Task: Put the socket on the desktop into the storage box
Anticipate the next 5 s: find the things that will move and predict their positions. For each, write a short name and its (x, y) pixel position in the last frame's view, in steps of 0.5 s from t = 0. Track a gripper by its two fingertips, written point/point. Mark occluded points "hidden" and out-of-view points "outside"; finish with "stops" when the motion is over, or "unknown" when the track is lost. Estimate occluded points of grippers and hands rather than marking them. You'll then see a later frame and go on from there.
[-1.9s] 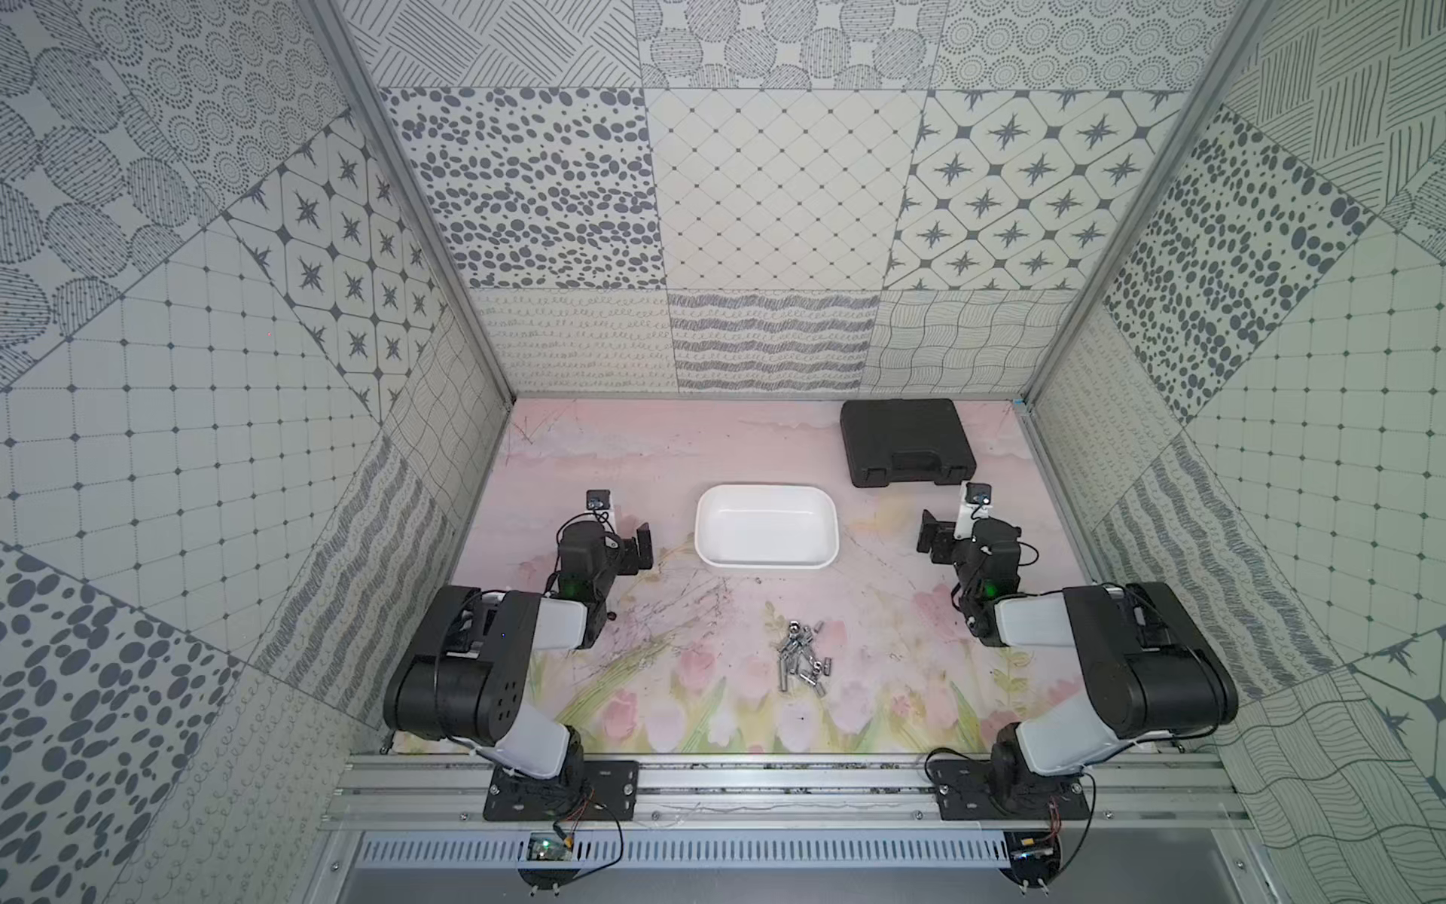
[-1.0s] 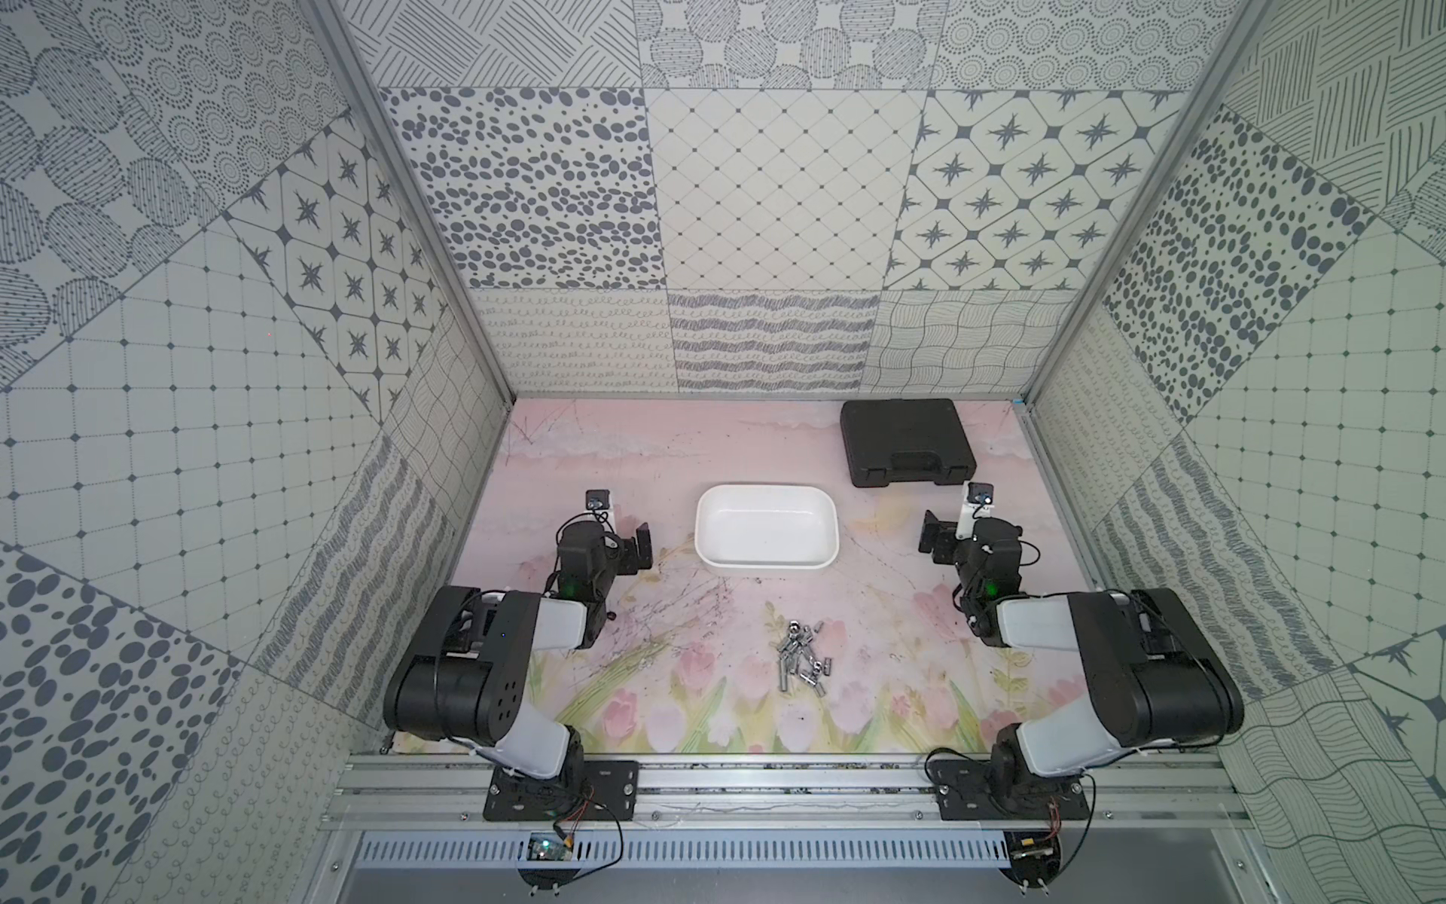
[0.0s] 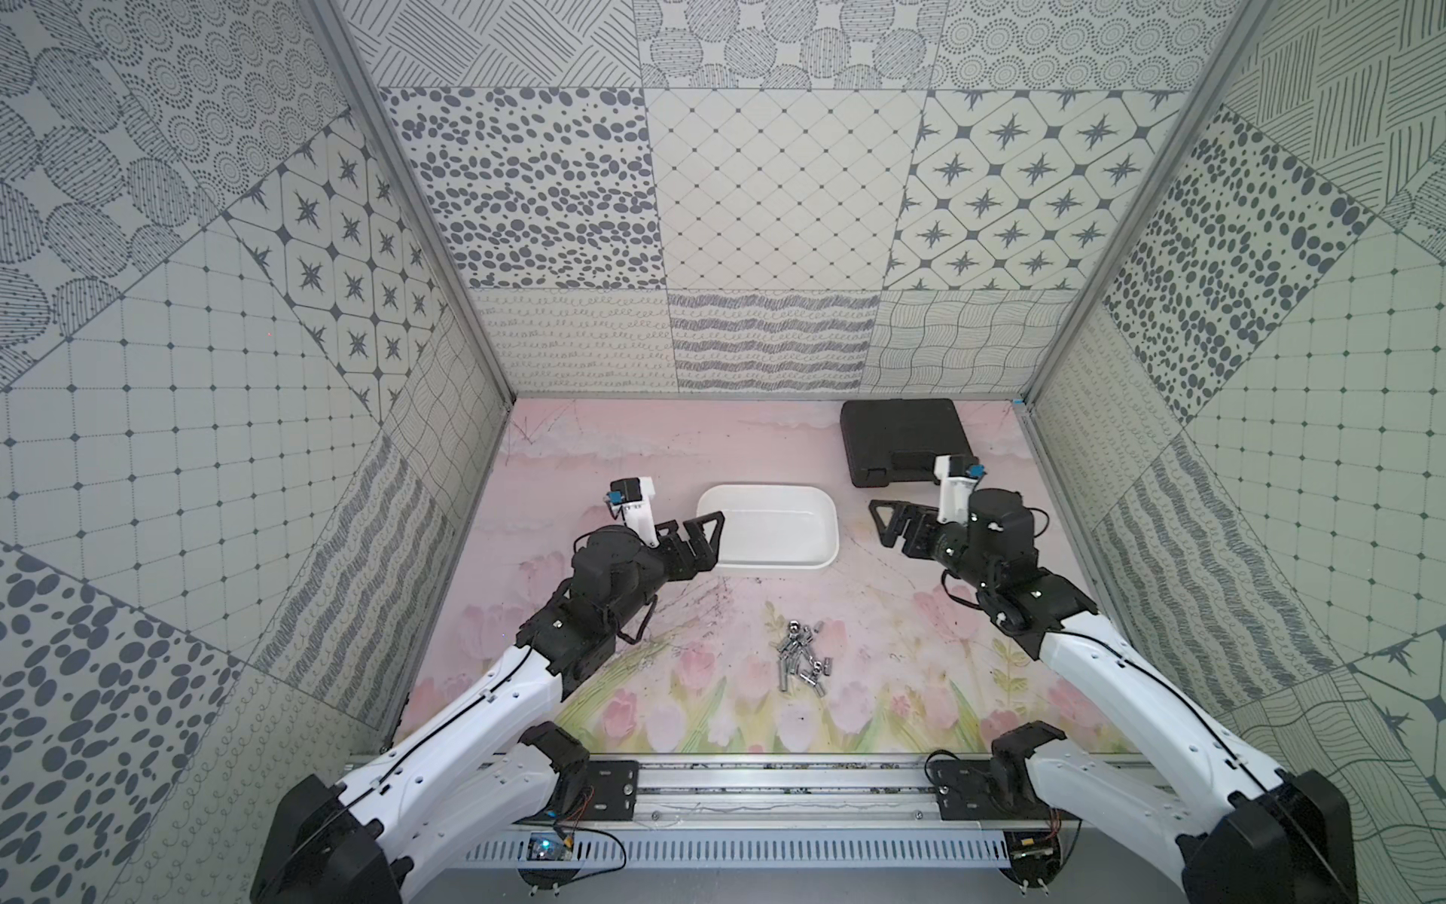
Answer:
large chrome socket: (795, 628) hidden hidden hidden hidden hidden hidden (782, 581) hidden hidden (768, 530)
left gripper: (685, 520)/(723, 513) (694, 565)/(723, 561) (694, 588)/(719, 586) (694, 589)/(719, 587) (693, 589)/(719, 587) (691, 589)/(719, 586) (695, 590)/(722, 588) (705, 592)/(732, 590) stops
right gripper: (870, 504)/(908, 504) (807, 573)/(833, 567) (778, 610)/(798, 601) (780, 619)/(799, 612) (783, 628)/(801, 621) (785, 631)/(801, 625) (783, 619)/(797, 614) (775, 583)/(789, 576) (779, 539)/(792, 534) (775, 527)/(793, 522) (787, 530)/(808, 523)

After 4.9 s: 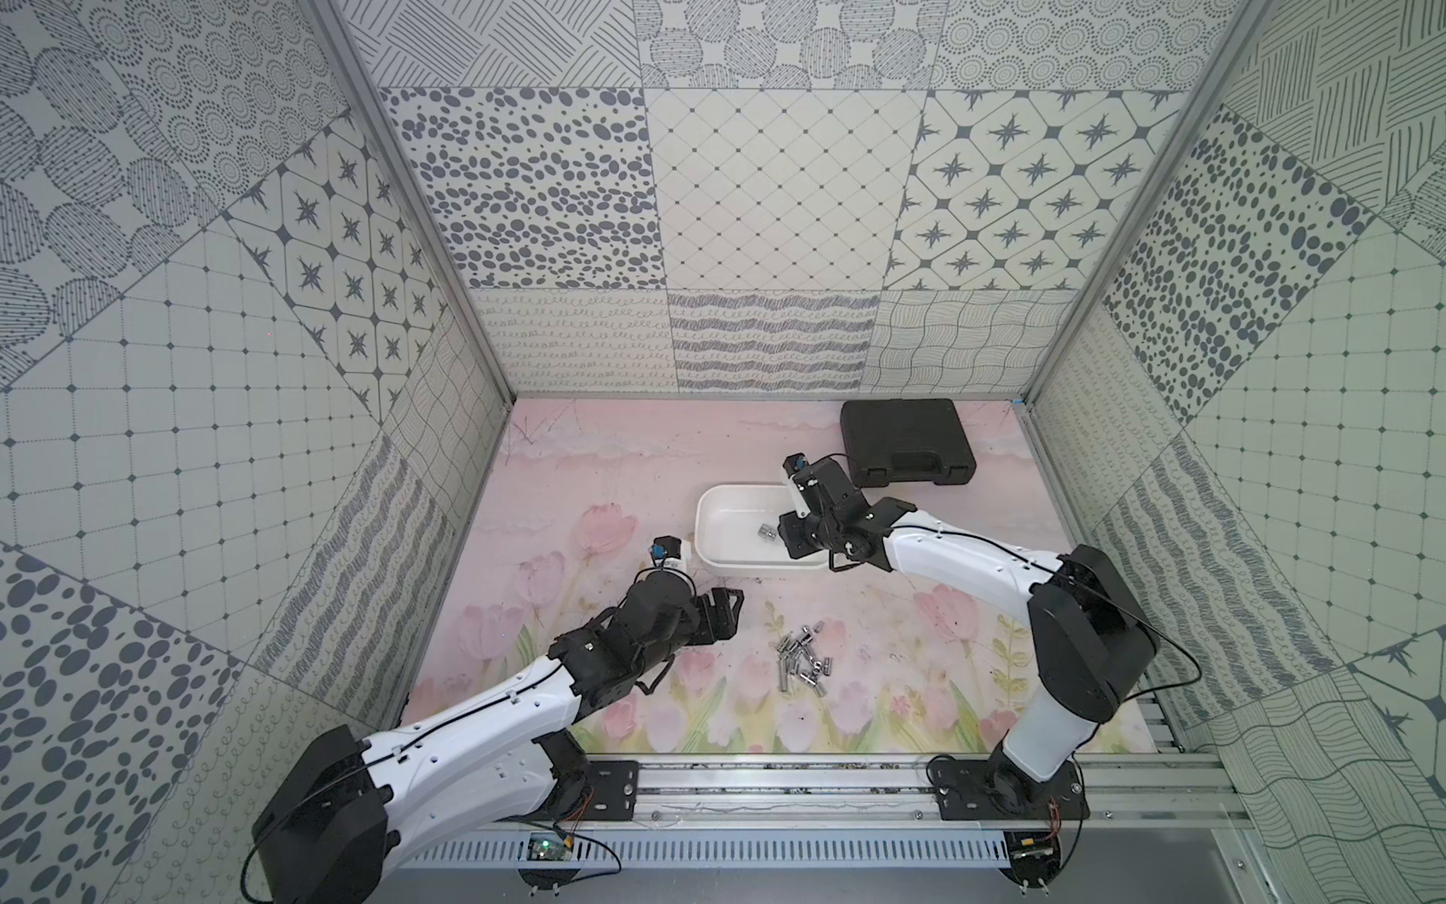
short chrome socket: (818, 669) (818, 669) (818, 669) (818, 669) hidden hidden hidden hidden hidden hidden (782, 531)
right gripper: (780, 522)/(800, 515) (819, 563)/(841, 553) (815, 615)/(834, 605) (815, 653)/(833, 642) (812, 669)/(829, 659) (811, 673)/(826, 664) (809, 673)/(821, 664) (814, 652)/(826, 645) (783, 556)/(796, 551) (775, 524)/(789, 520) (807, 627)/(823, 617)

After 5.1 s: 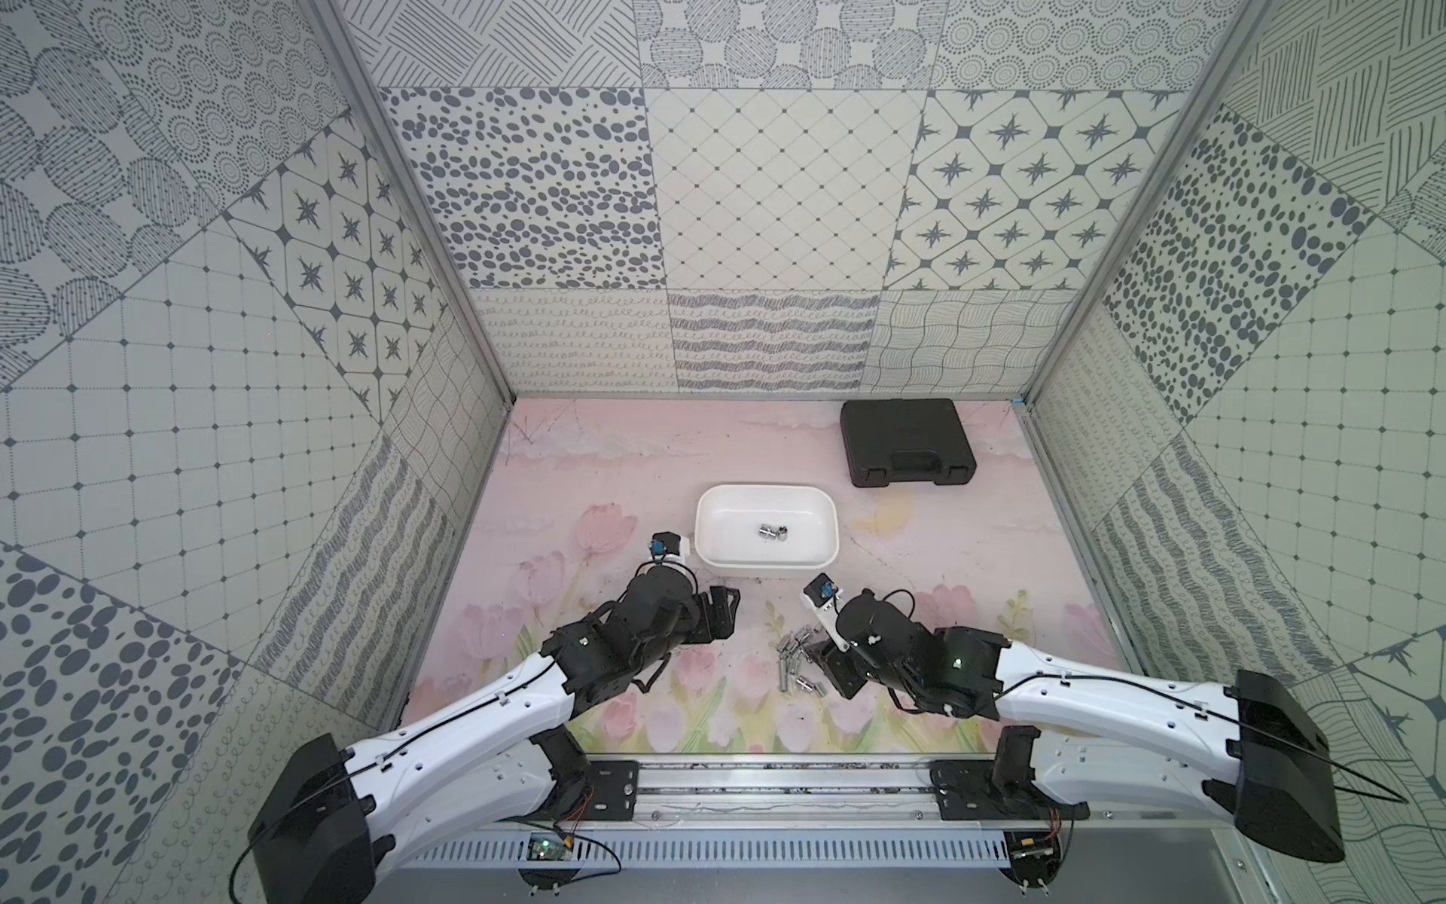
short chrome socket: (802, 683) hidden hidden hidden hidden hidden hidden hidden (793, 533) stops
right gripper: (816, 653)/(831, 642) (802, 676)/(819, 664) (793, 689)/(811, 678) (794, 689)/(809, 679) (795, 689)/(807, 680) (797, 687)/(810, 678) (790, 585)/(804, 579) (787, 537)/(805, 531) (811, 628)/(827, 618) (818, 687)/(834, 678) (805, 700)/(823, 689)

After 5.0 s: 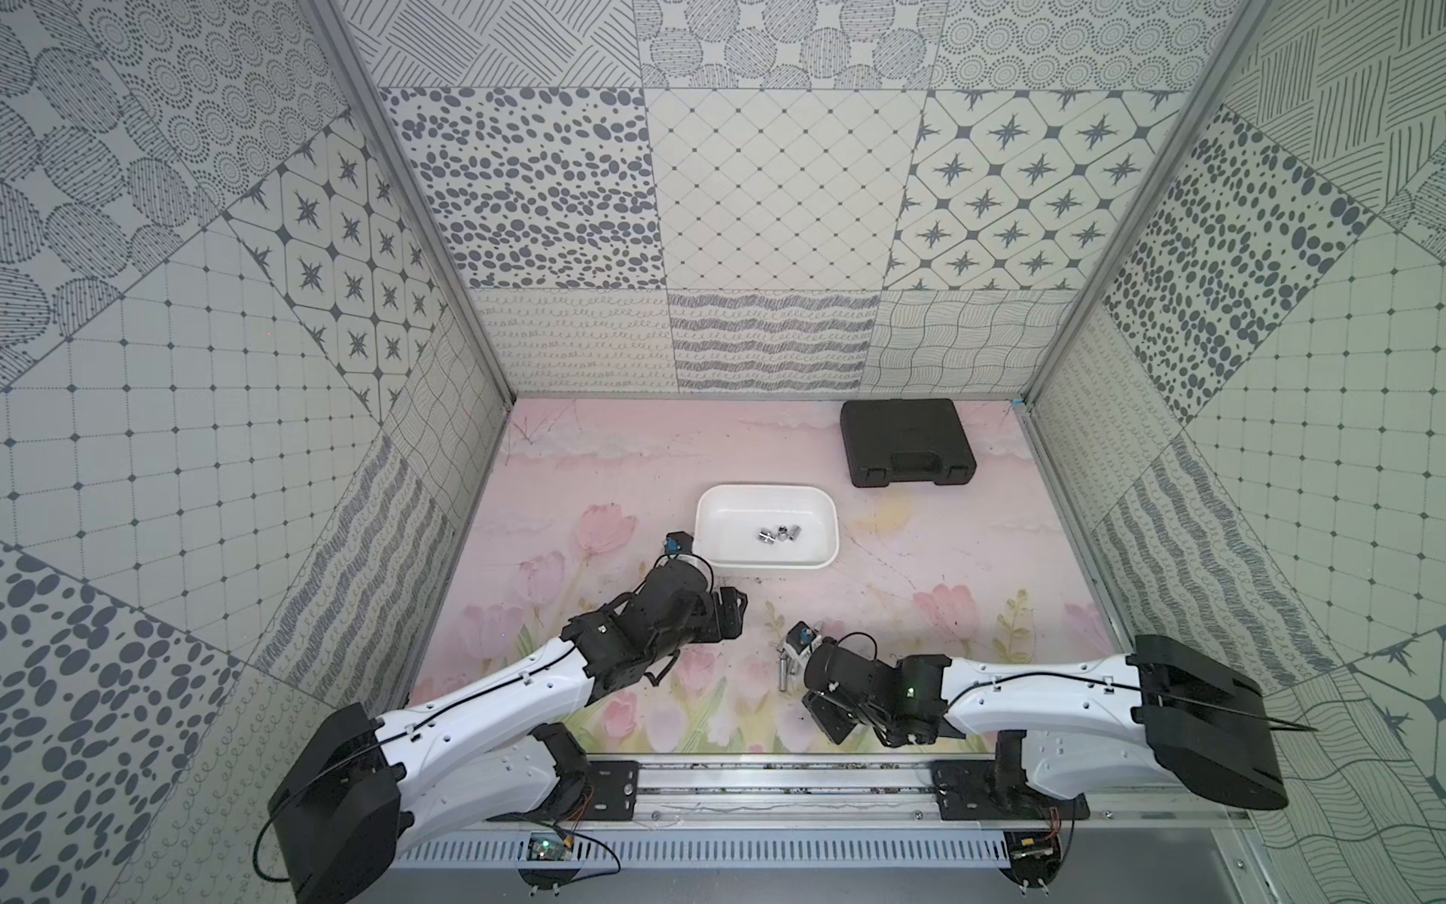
right gripper: (804, 701)/(822, 689) (804, 701)/(821, 689) (805, 701)/(820, 690) (807, 700)/(819, 692) (807, 699)/(818, 692) (805, 696)/(817, 689) (786, 625)/(797, 618) (775, 531)/(786, 527) (785, 514)/(801, 510) (820, 604)/(836, 596) (823, 657)/(839, 650)

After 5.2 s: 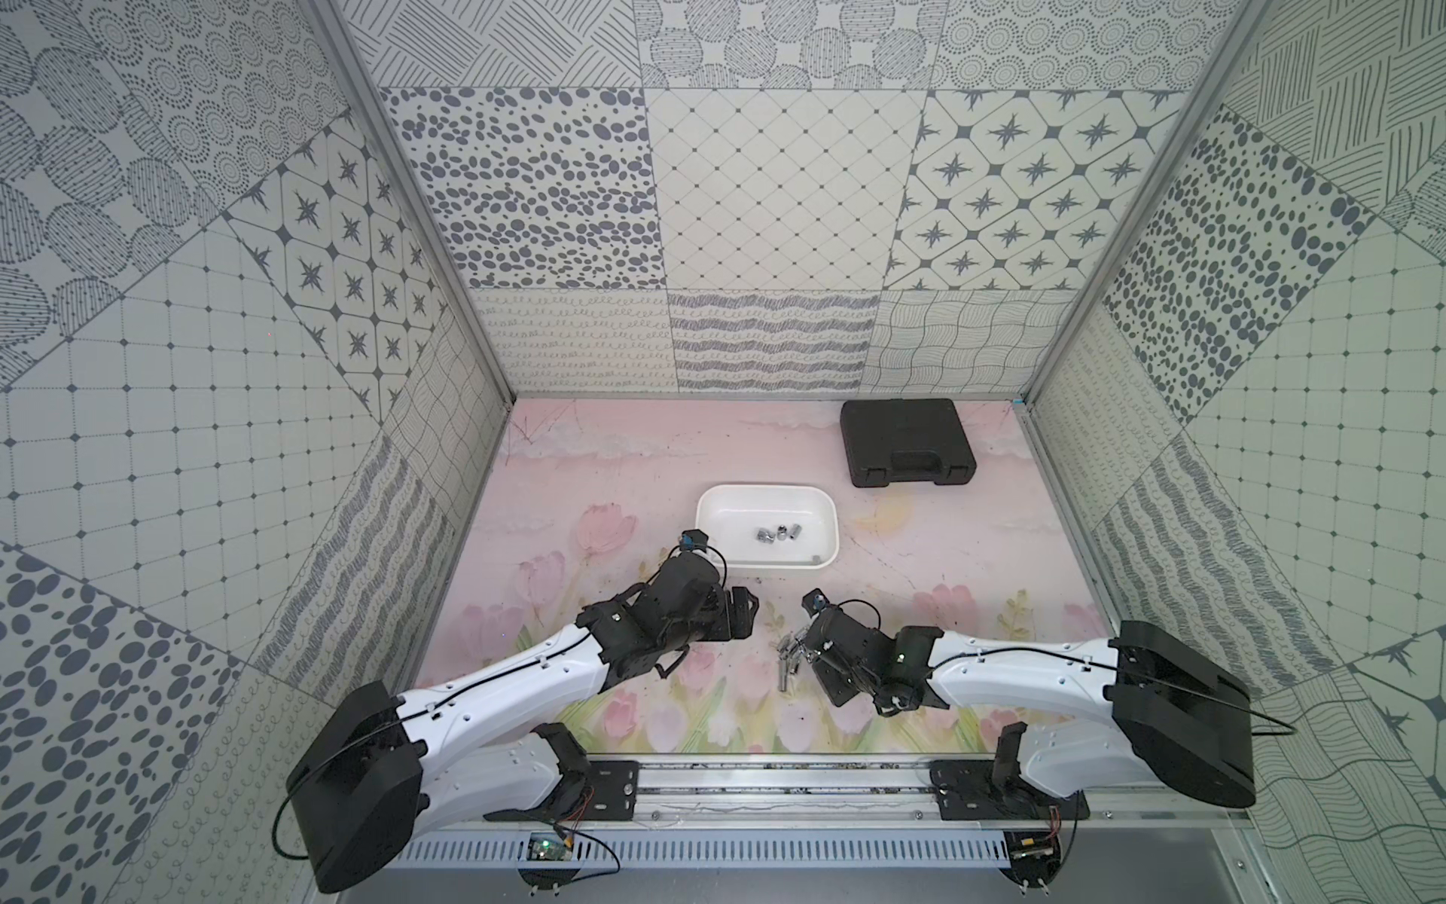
right gripper: (816, 667)/(831, 660) (820, 669)/(835, 662) (820, 671)/(831, 664) (818, 670)/(829, 664) (820, 665)/(831, 658) (803, 550)/(815, 546) (801, 537)/(816, 531) (809, 564)/(827, 556) (823, 627)/(841, 618) (814, 632)/(829, 623) (811, 629)/(825, 621)

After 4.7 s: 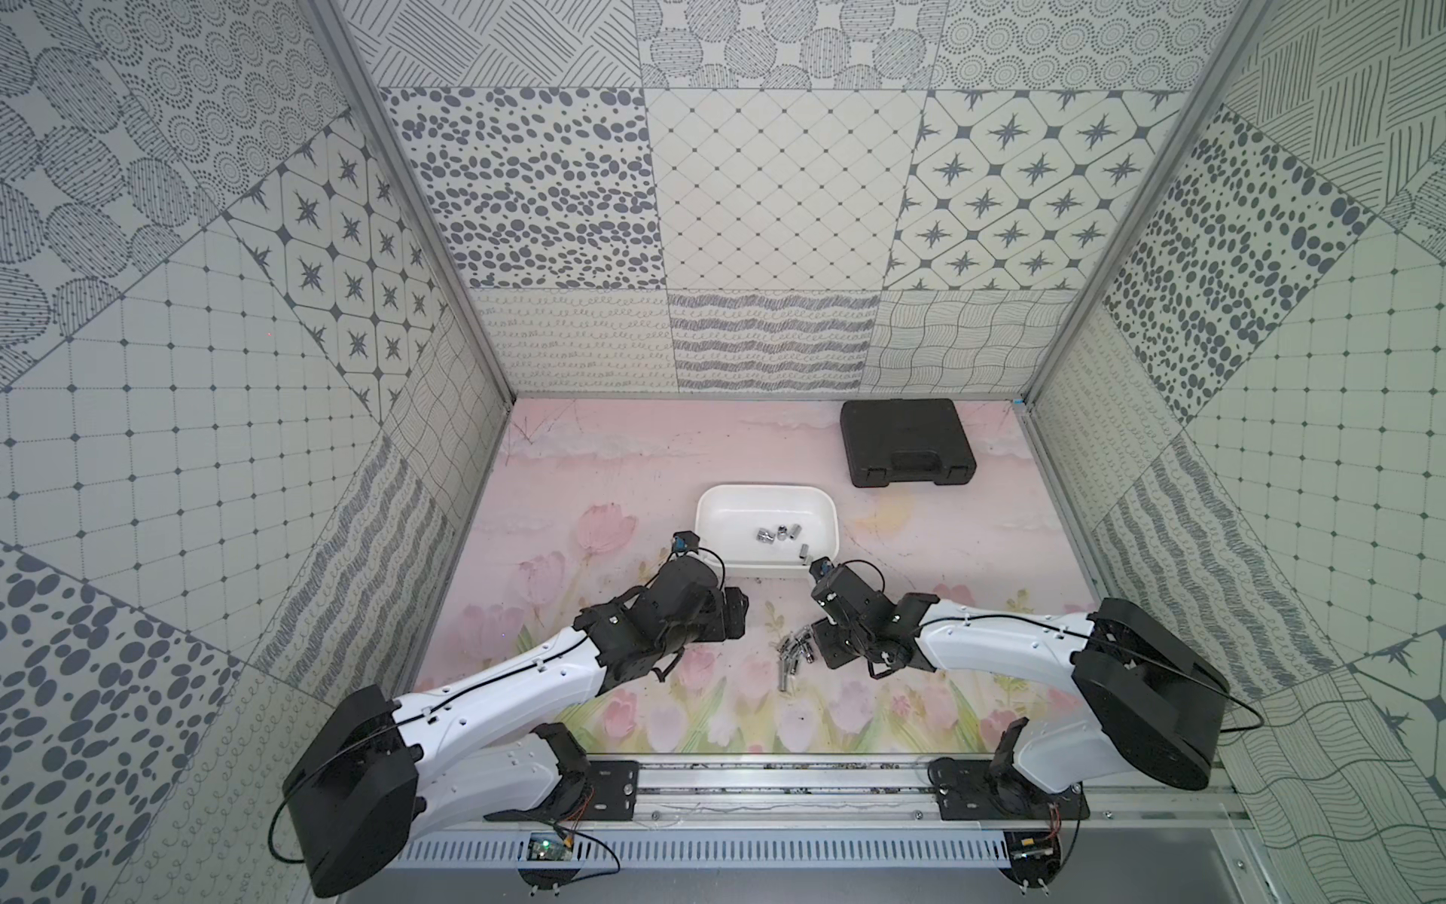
small chrome socket: (809, 655) (809, 655) (809, 655) (809, 655) (809, 655) (809, 655) (809, 655) hidden hidden hidden (813, 621)
right gripper: (811, 631)/(827, 621) (811, 627)/(824, 621) (814, 622)/(824, 618) (814, 611)/(825, 605) (786, 542)/(799, 537) (790, 544)/(808, 537) (808, 621)/(826, 610) (807, 659)/(822, 649) (802, 660)/(817, 651) (802, 660)/(814, 652) (807, 641)/(817, 633)

